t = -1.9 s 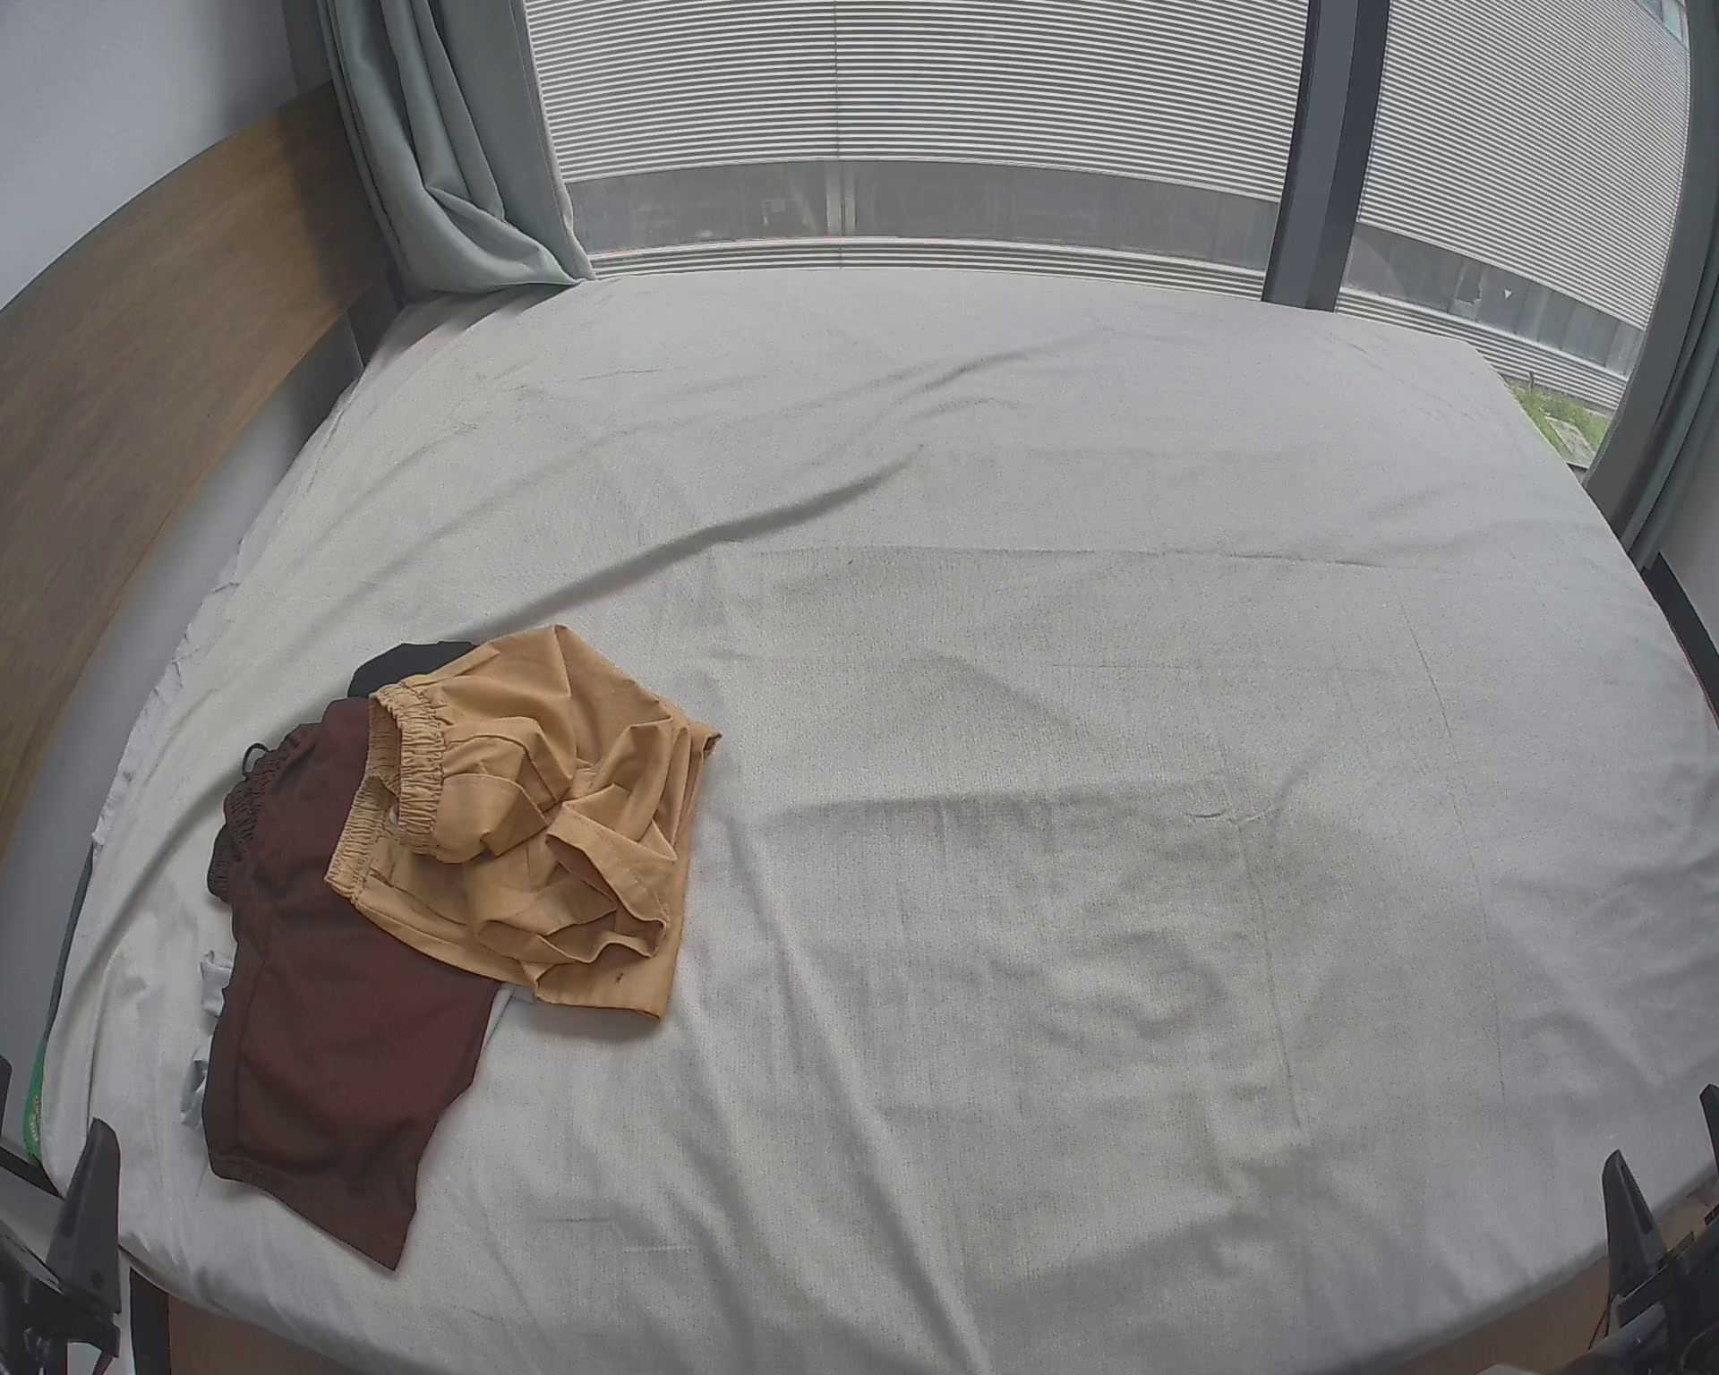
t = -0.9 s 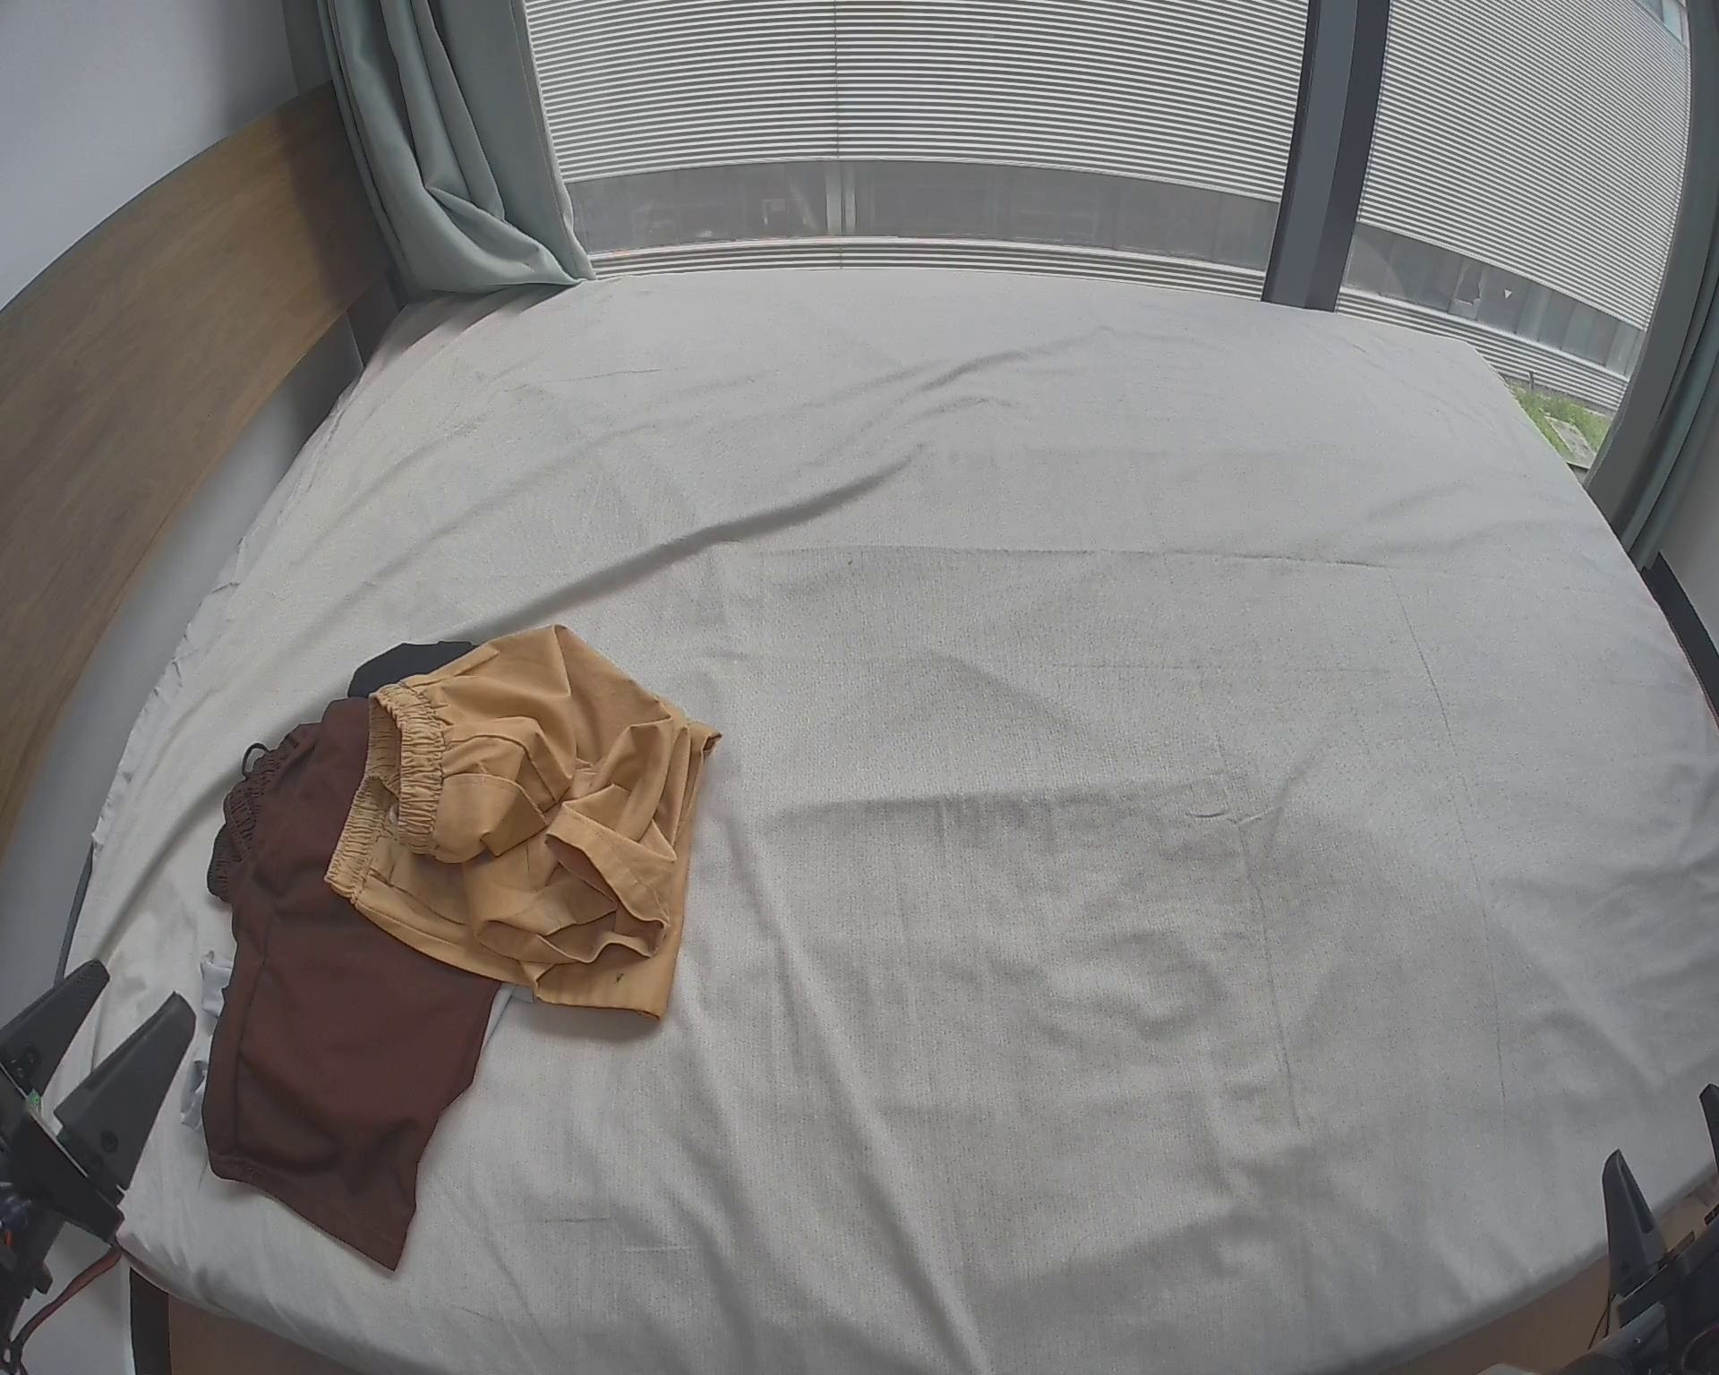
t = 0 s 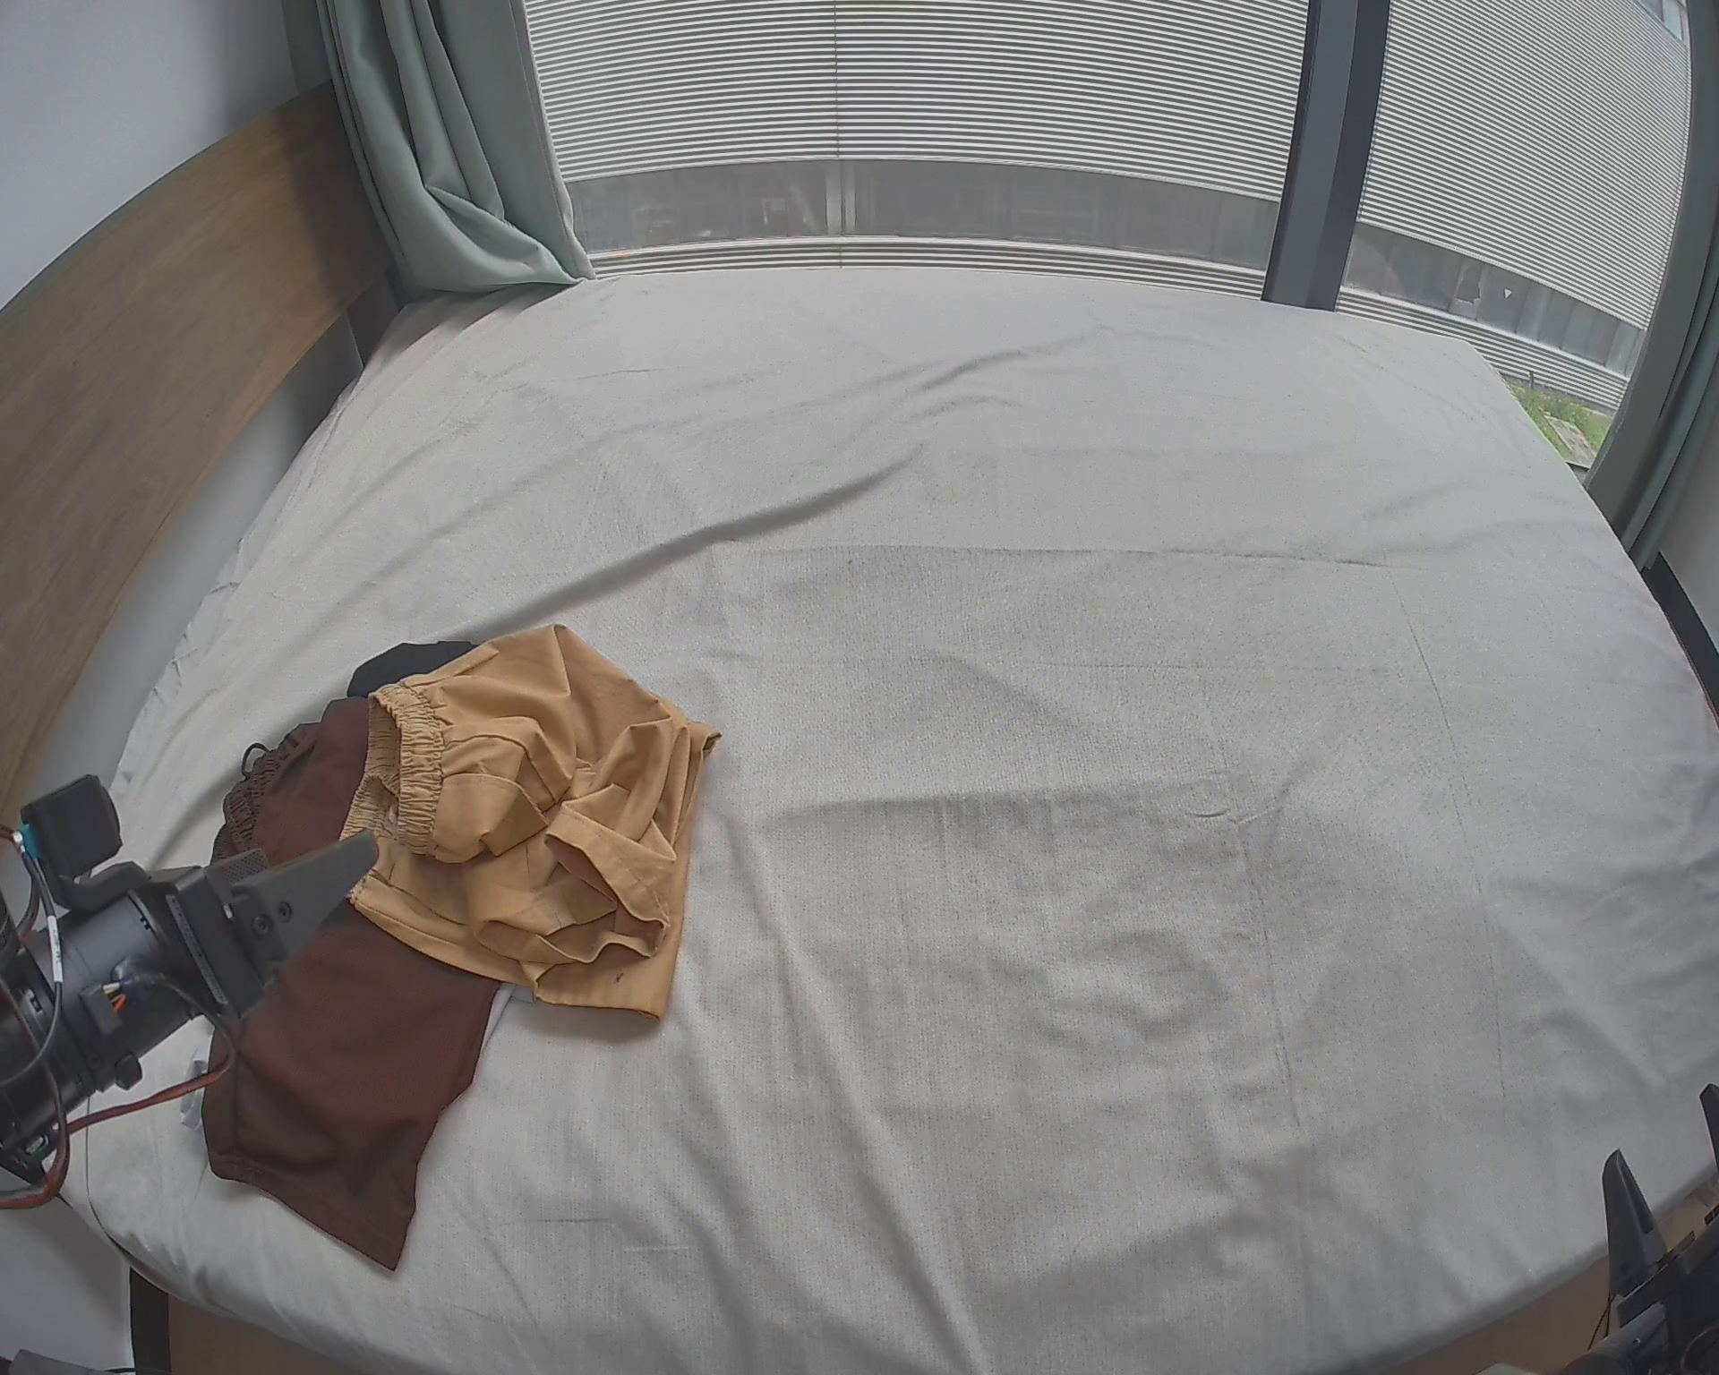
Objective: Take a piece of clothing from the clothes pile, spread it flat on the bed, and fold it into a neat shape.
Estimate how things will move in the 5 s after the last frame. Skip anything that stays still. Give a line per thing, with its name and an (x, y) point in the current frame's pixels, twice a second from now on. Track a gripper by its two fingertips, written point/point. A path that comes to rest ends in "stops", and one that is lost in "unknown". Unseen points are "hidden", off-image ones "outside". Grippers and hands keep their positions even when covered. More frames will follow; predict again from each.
robot's left gripper: (263, 861)/(368, 848) (307, 851)/(397, 836) (317, 816)/(403, 792) (352, 799)/(435, 772) (382, 771)/(460, 742) (406, 756)/(480, 727) (440, 773)/(512, 747) (457, 776)/(518, 756) (479, 780)/(483, 778) (479, 769)/(482, 767) (475, 713)/(478, 709)

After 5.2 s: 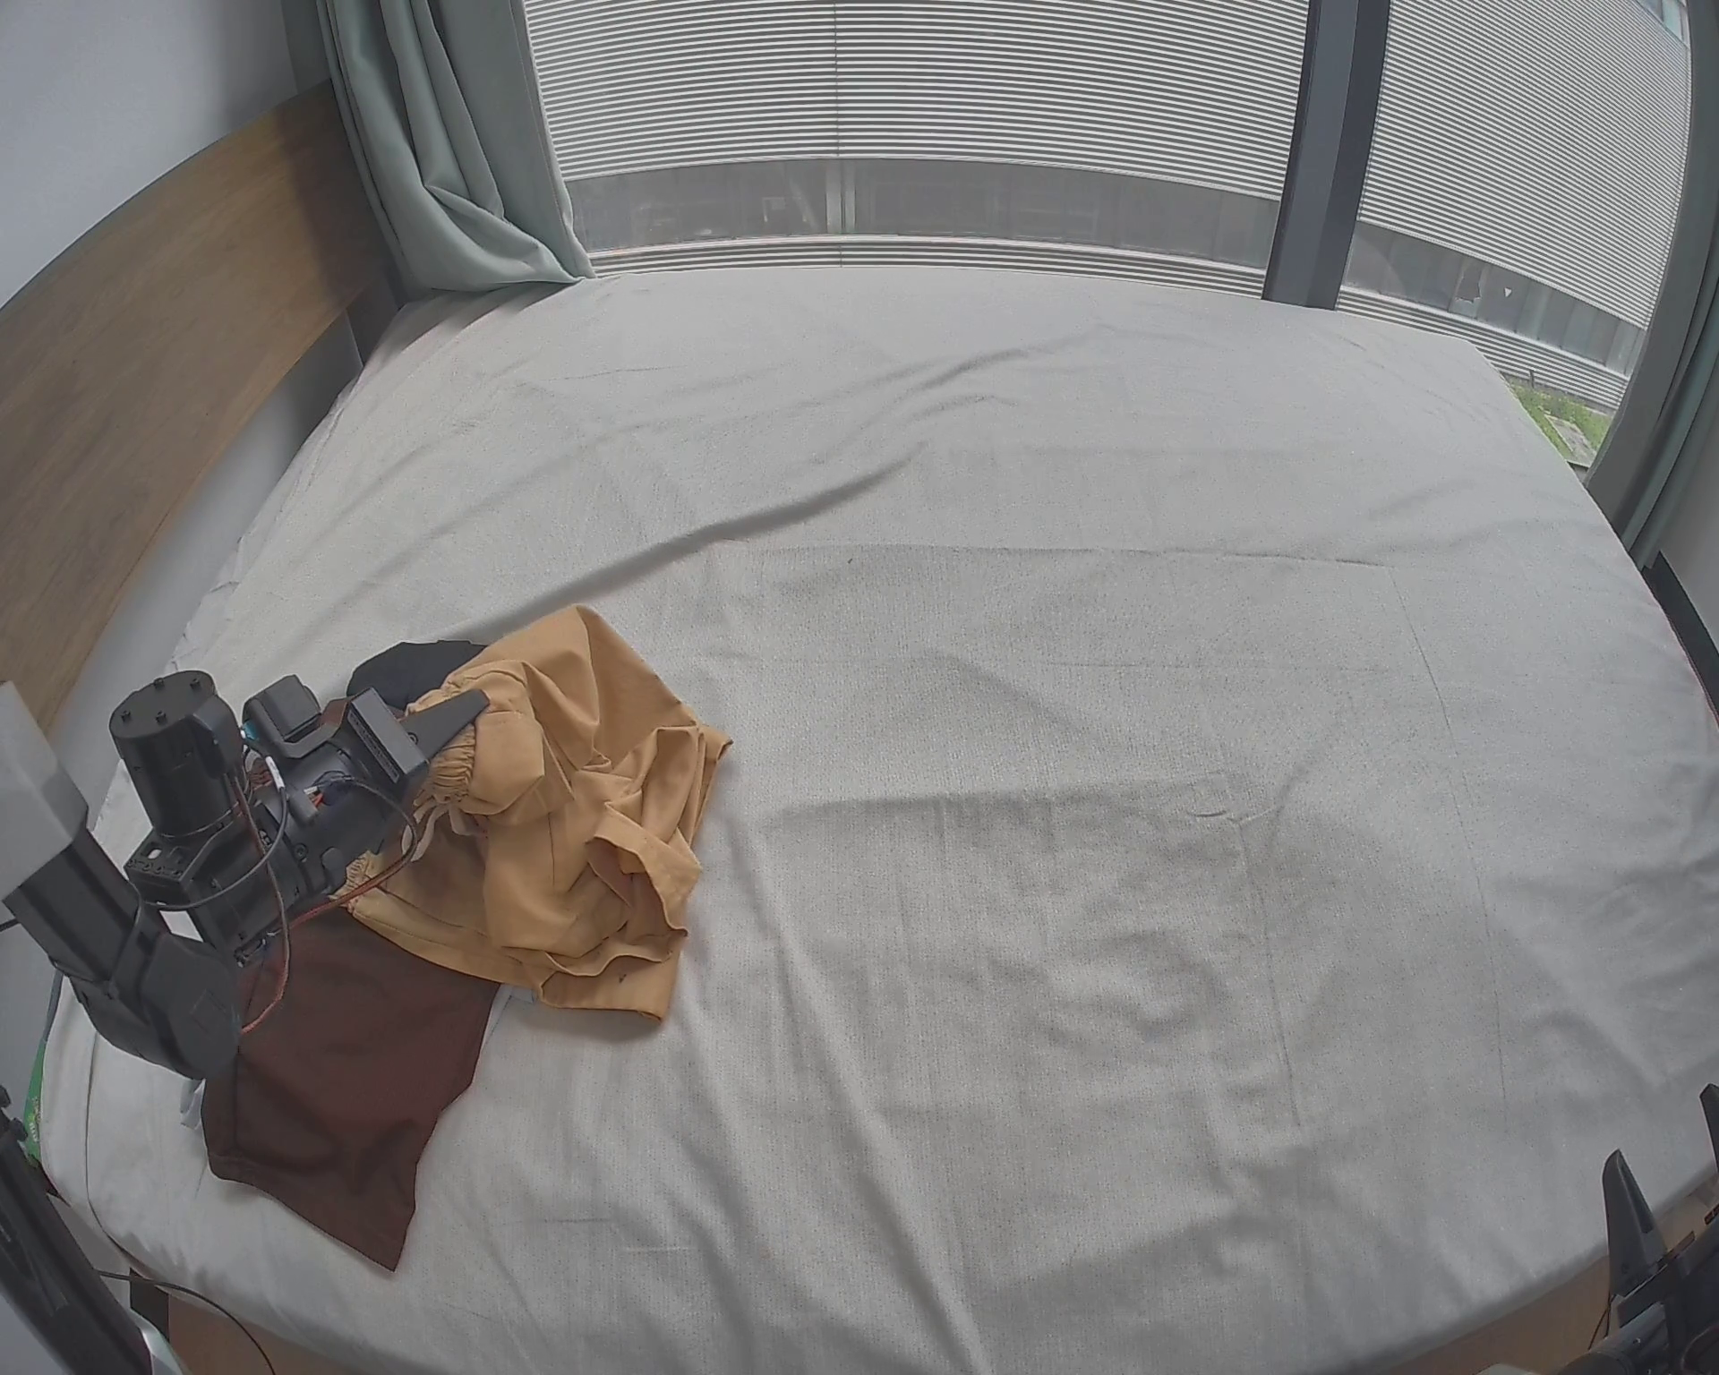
tan drawstring shorts: (540, 811) (554, 810) (584, 819) (641, 834) (711, 851) (800, 878) (924, 893) (1055, 904) (1161, 901) (1140, 866) (1046, 930)
robot's left gripper: (482, 710)/(485, 705) (490, 664)/(493, 658) (556, 636)/(559, 629) (672, 648)/(676, 640) (829, 645)/(834, 636) (969, 685)/(976, 677) (1149, 773)/(1156, 766) (1283, 717)/(1291, 708) (1368, 427)/(1372, 412) (1126, 572)/(1131, 560) (944, 720)/(950, 715)

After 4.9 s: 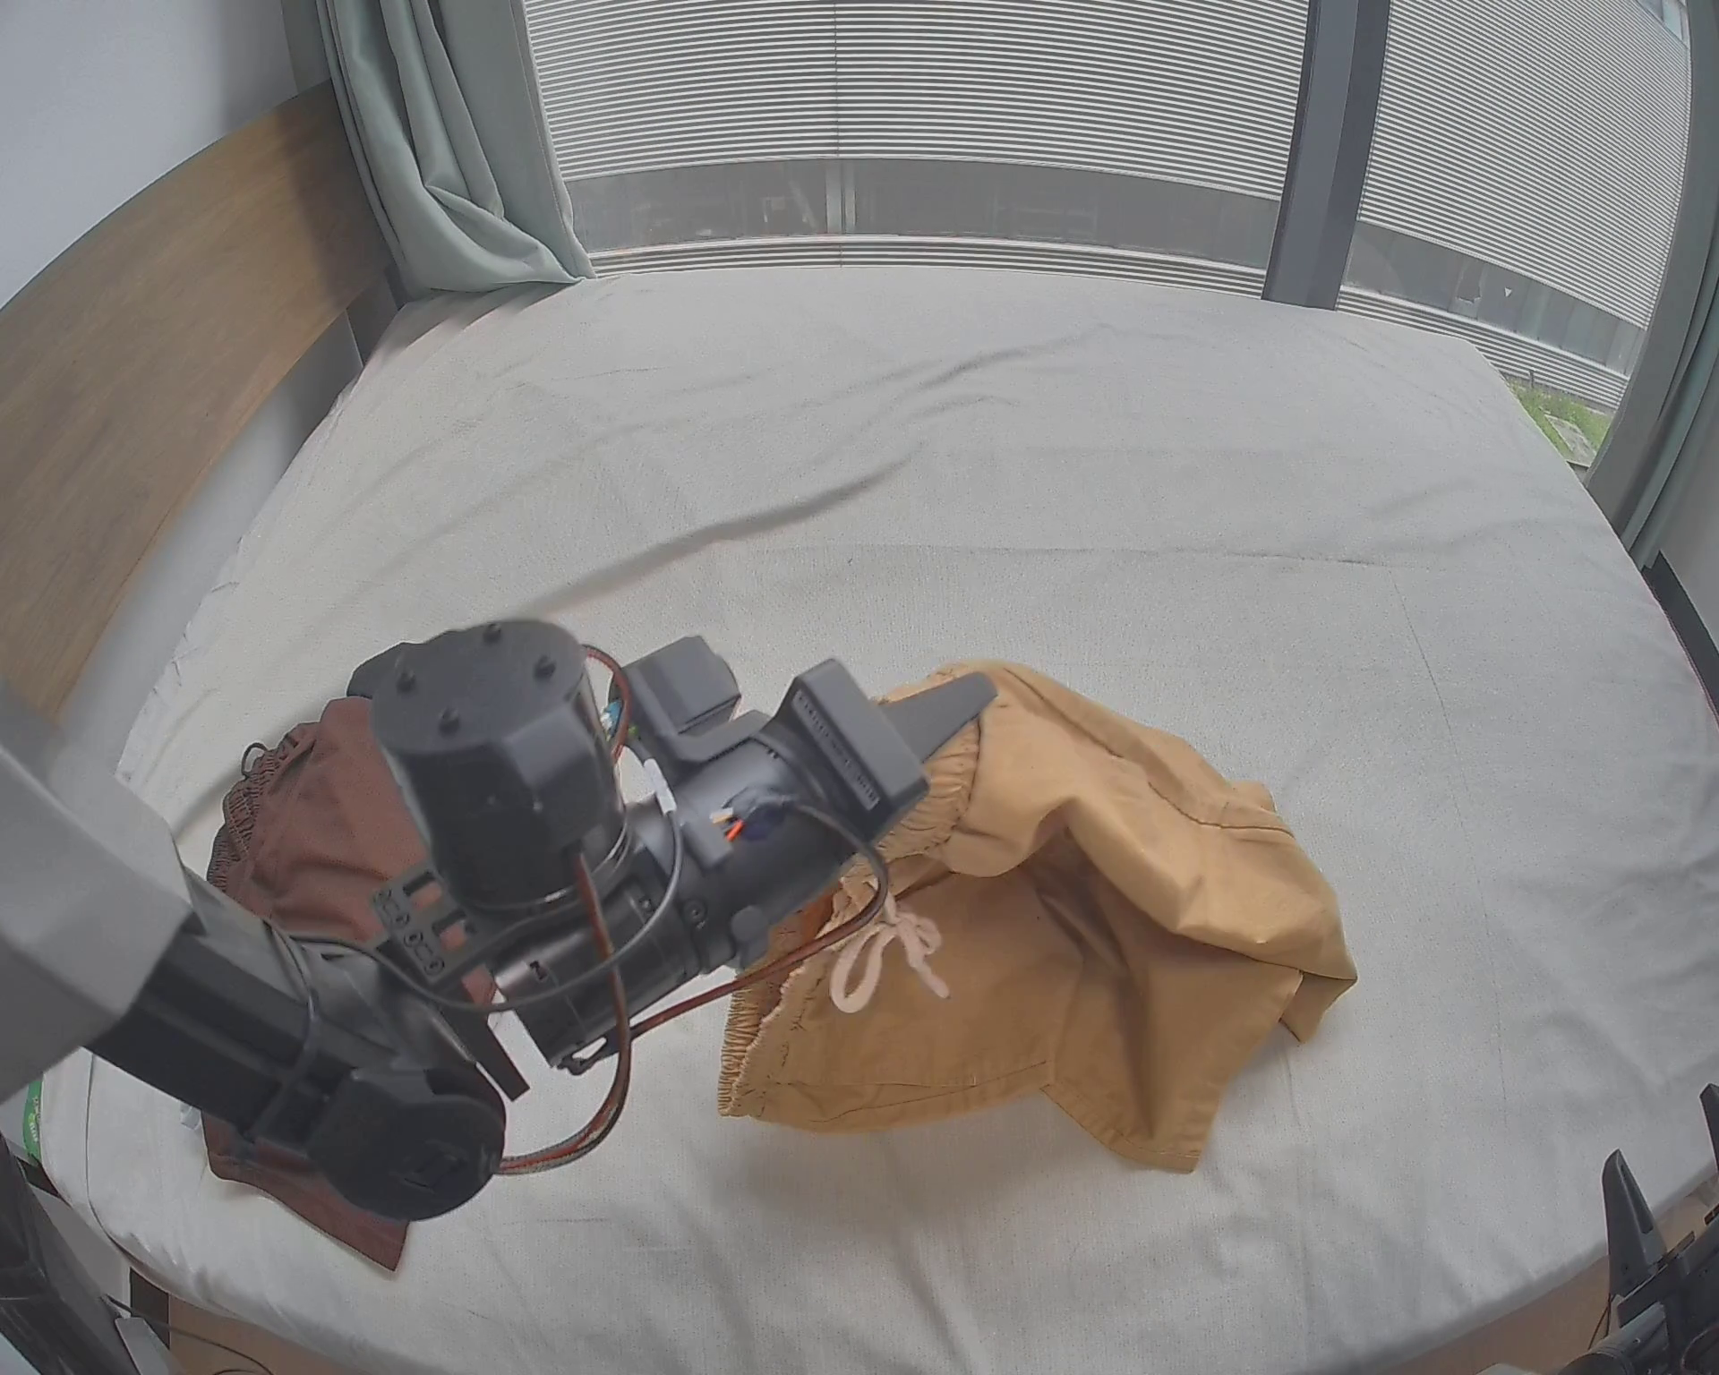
tan drawstring shorts: (1050, 926) (1031, 945) (997, 945) (959, 943) (948, 945) stops
robot's left gripper: (974, 700)/(980, 693) (831, 865)/(837, 864) (719, 850)/(725, 848) (633, 847)/(639, 846) (620, 863)/(626, 863) (621, 868)/(627, 867) (609, 860)/(615, 859) stops
robot's right gripper: (1616, 1153)/(1707, 1089) (1616, 1153)/(1707, 1089) (1616, 1153)/(1707, 1089) (1616, 1153)/(1707, 1089) (1616, 1153)/(1707, 1089) (1617, 1152)/(1708, 1088) (1681, 1093)/outside (1660, 1024)/(1716, 977) (1525, 1039)/(1597, 979) (1464, 950)/(1529, 903) (1392, 866)/(1454, 841)

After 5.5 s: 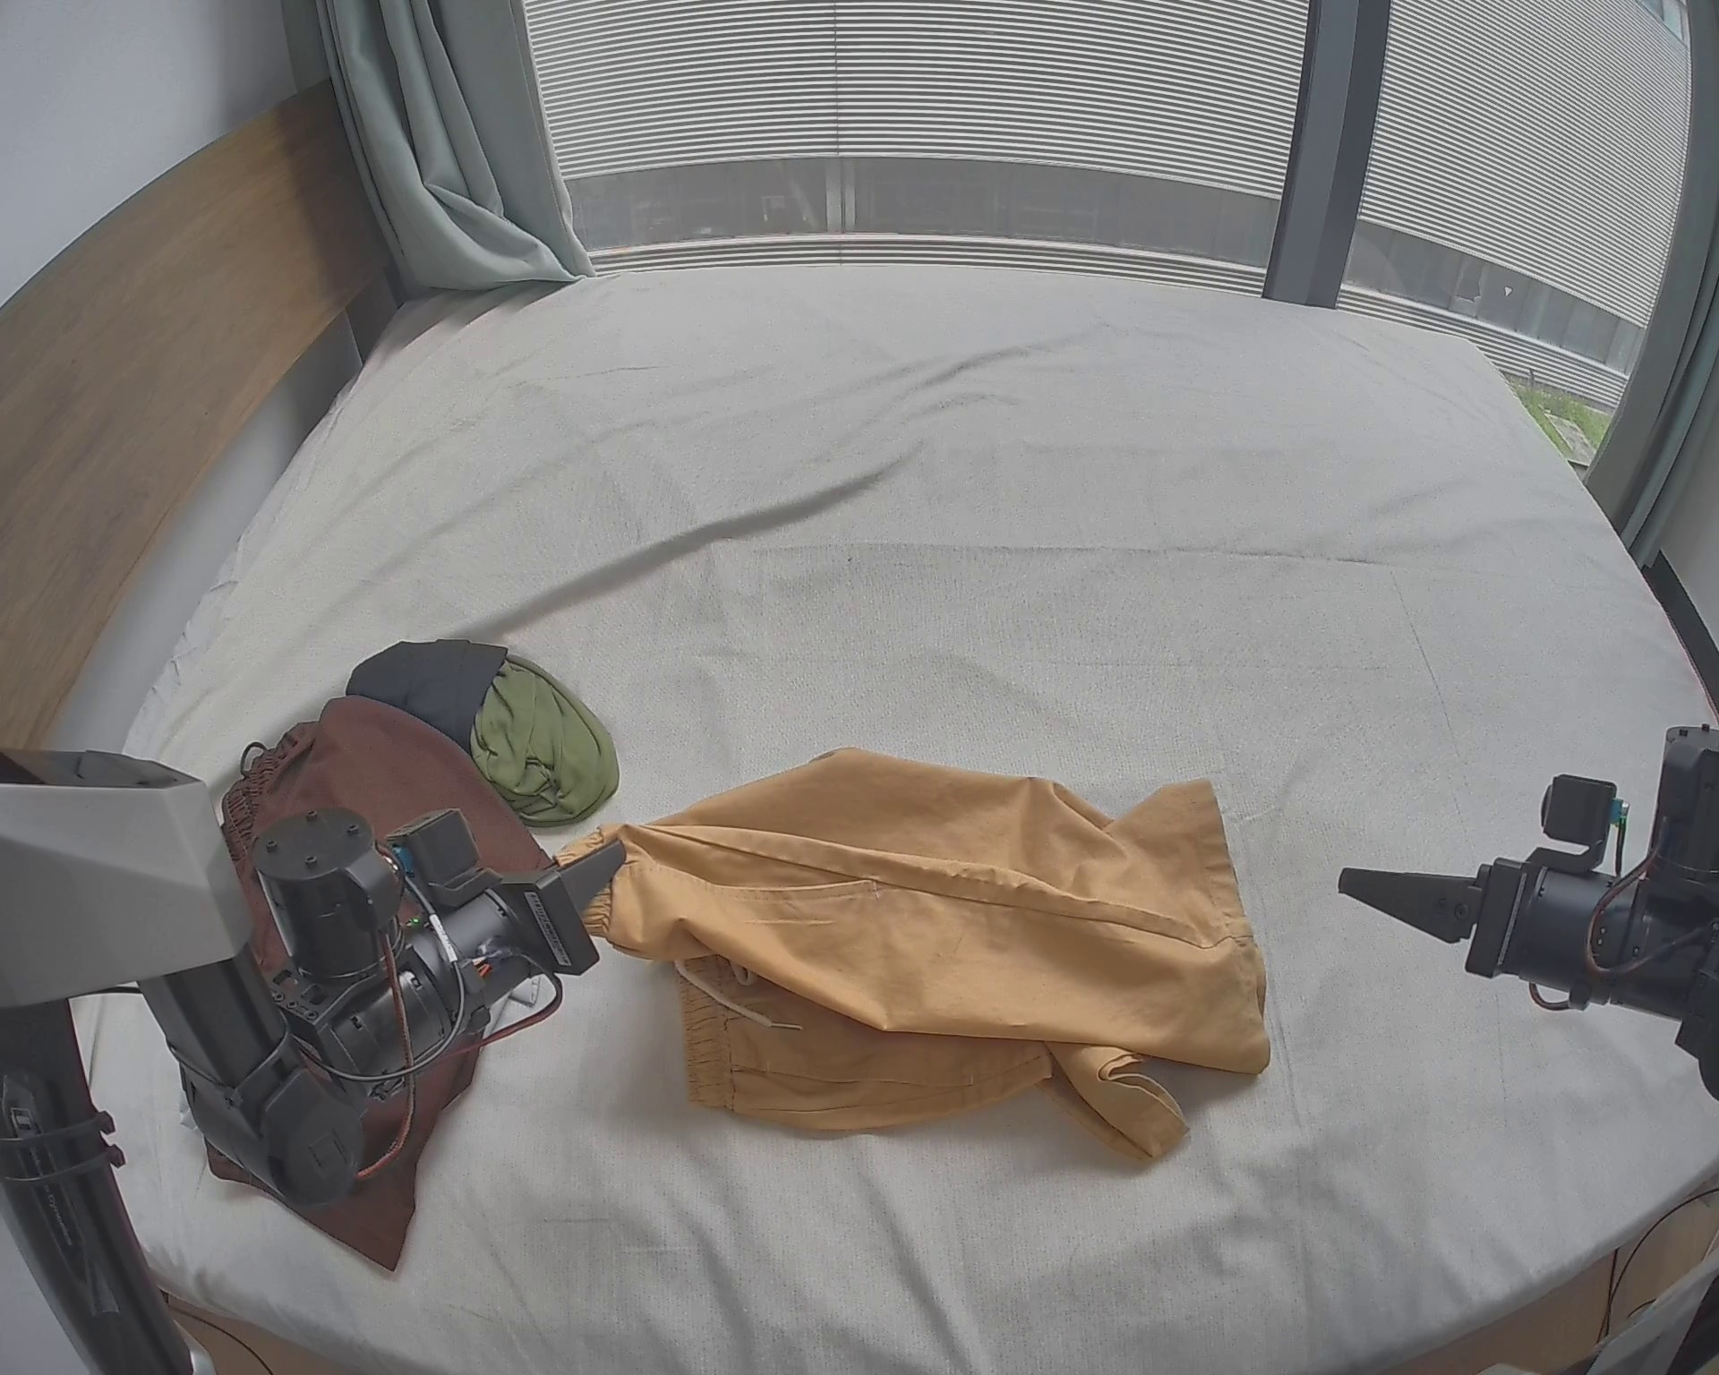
robot's right gripper: (1345, 874)/(1407, 876) (1302, 893)/(1365, 901) (1278, 893)/(1338, 902) (1248, 904)/(1306, 921) (1224, 893)/(1273, 927) (1189, 924)/(1236, 956) (1221, 915)/(1253, 943) (1229, 915)/(1255, 941) (1196, 924)/(1224, 948) (1227, 944)/(1228, 944) (1260, 969)/(1260, 968)

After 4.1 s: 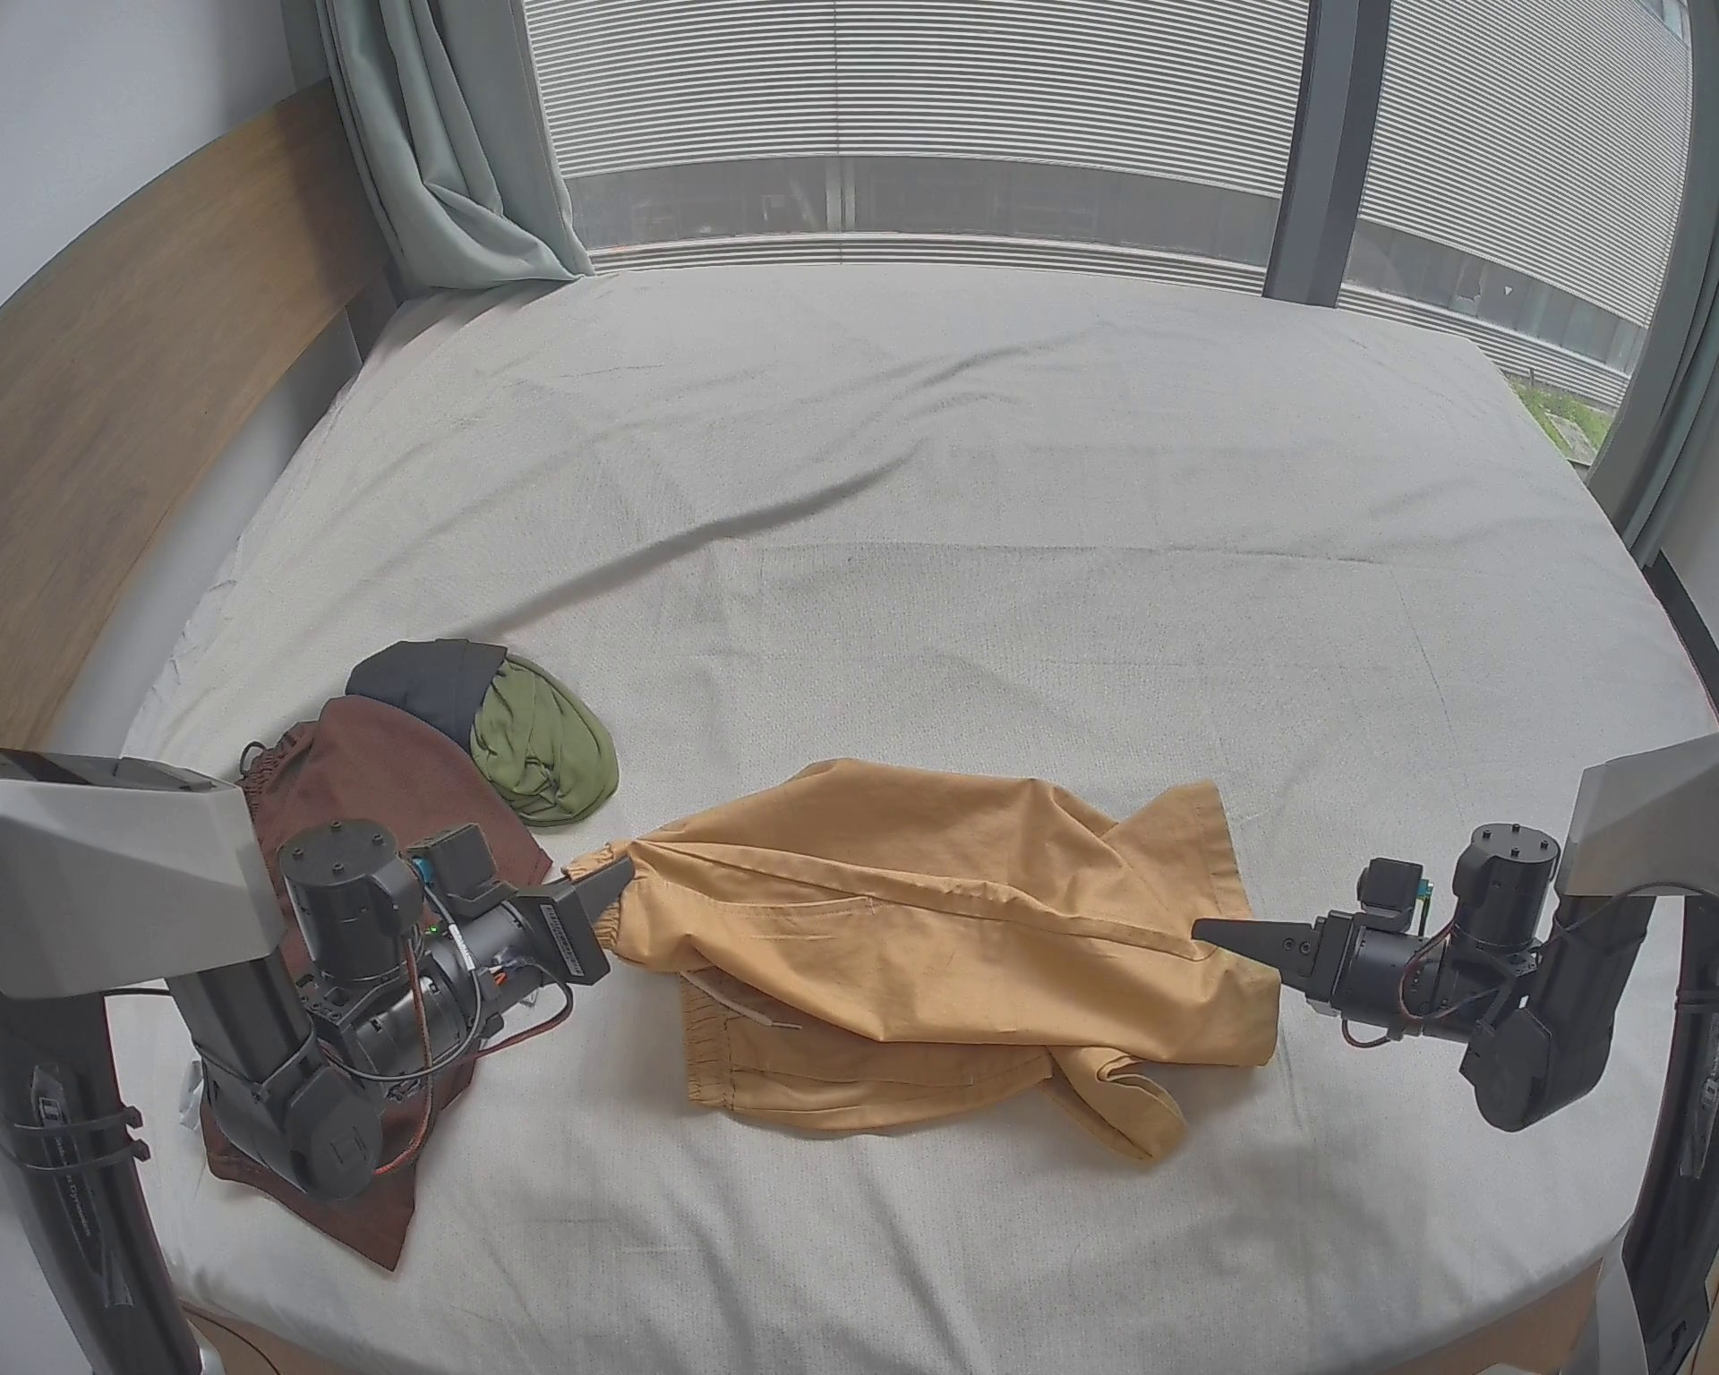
tan drawstring shorts: (945, 948) (945, 948) (944, 948) (943, 948) (939, 944) (936, 941) (932, 937) (900, 914) (875, 895) stops
robot's left gripper: (624, 869)/(630, 869) (598, 852)/(604, 852) (602, 855)/(607, 855) (600, 857)/(606, 857) (601, 856)/(606, 856) (603, 853)/(609, 852) (595, 791)/(600, 791) (556, 708)/(562, 707) (532, 653)/(538, 653) (540, 655)/(545, 654) (546, 670)/(552, 671)
robot's right gripper: (1198, 924)/(1223, 945) (1238, 949)/(1239, 949) (1256, 968)/(1256, 968) (1198, 984)/(1203, 962) (1195, 967)/(1201, 944) (1199, 954)/(1200, 952) (1217, 943)/(1217, 941) (1234, 913)/(1234, 910) (1243, 897)/(1243, 894) (1249, 852)/(1249, 849) (1269, 816)/(1269, 814)

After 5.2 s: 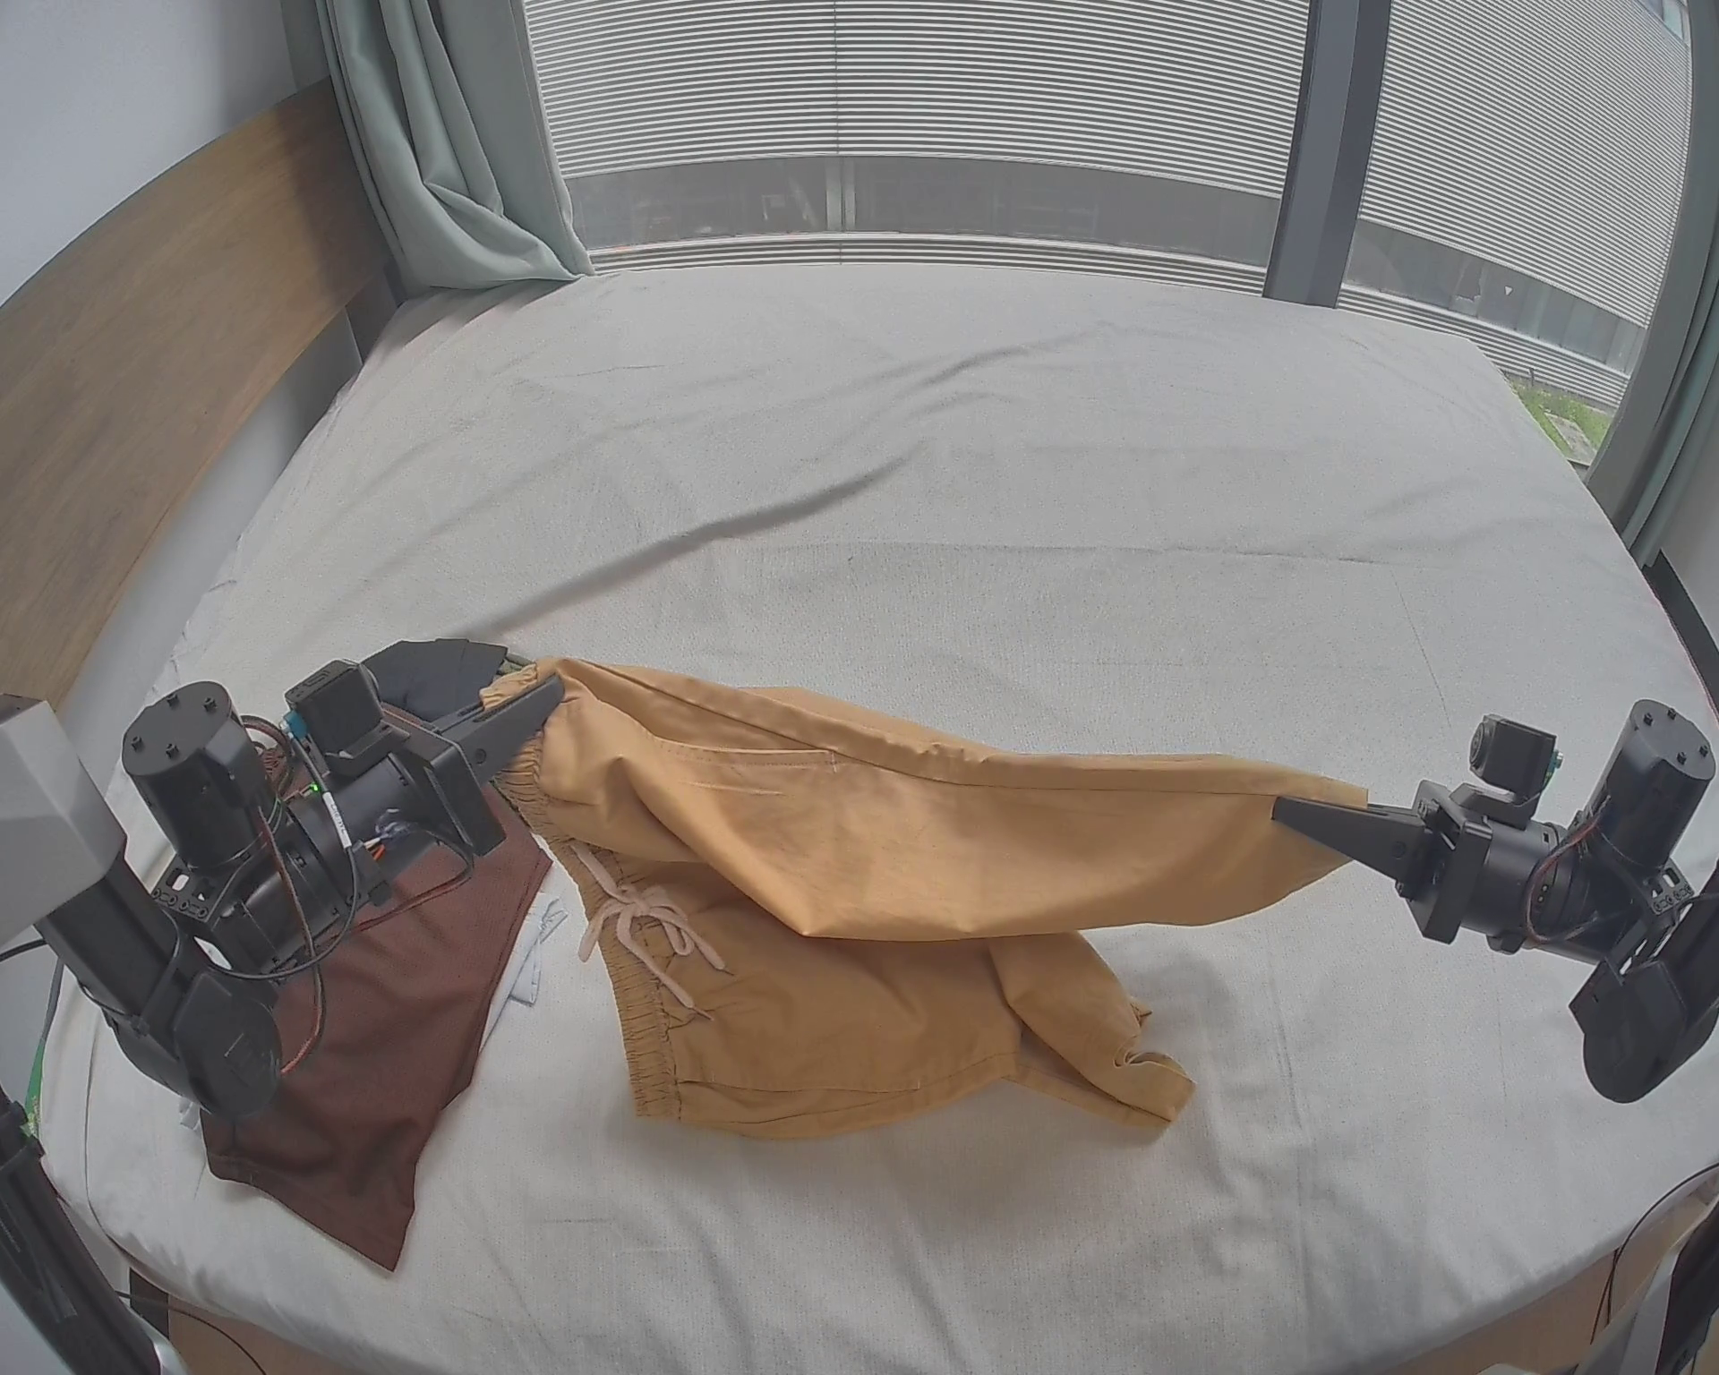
tan drawstring shorts: (889, 886) (884, 869) (879, 853) (875, 837) (870, 822) (859, 815) (857, 811) (862, 803) (865, 809) (869, 816) (873, 827)
robot's left gripper: (551, 689)/(557, 690) (541, 677)/(546, 678) (526, 654)/(532, 656) (521, 651)/(526, 652) (494, 628)/(499, 630) (480, 614)/(485, 615) (487, 623)/(493, 623) (508, 591)/(513, 591) (522, 583)/(527, 582) (534, 590)/(539, 589) (544, 602)/(549, 600)
robot's right gripper: (1279, 803)/(1279, 801) (1295, 753)/(1295, 751) (1310, 700)/(1311, 700) (1322, 666)/(1322, 666) (1325, 654)/(1325, 654) (1321, 652)/(1322, 652) (1290, 607)/(1291, 608) (1259, 586)/(1260, 587) (1232, 591)/(1233, 592) (1210, 577)/(1211, 579) (1191, 584)/(1192, 585)

